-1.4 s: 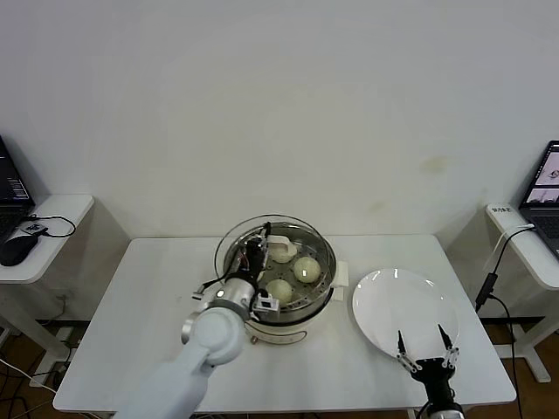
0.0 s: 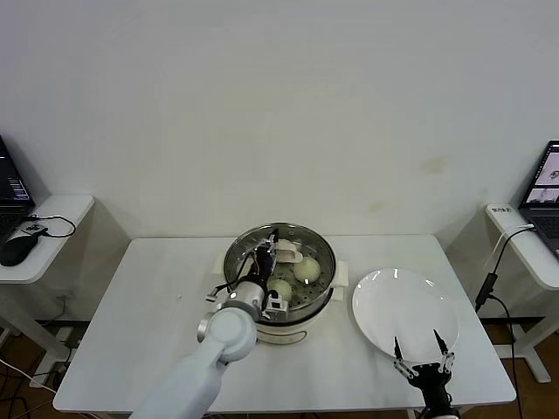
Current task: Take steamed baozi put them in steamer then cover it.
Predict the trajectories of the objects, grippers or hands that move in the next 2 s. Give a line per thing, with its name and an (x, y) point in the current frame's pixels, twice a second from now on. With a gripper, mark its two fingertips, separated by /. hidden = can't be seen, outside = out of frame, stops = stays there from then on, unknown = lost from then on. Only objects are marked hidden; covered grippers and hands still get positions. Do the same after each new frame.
robot's left gripper: (277, 230)/(278, 234) (268, 223)/(272, 243) (247, 238)/(265, 266) (170, 283)/(211, 296) (140, 328)/(181, 328)
robot's right gripper: (436, 332)/(398, 337) (434, 333)/(396, 339) (432, 334)/(394, 340) (420, 337)/(384, 345) (402, 344)/(367, 355)

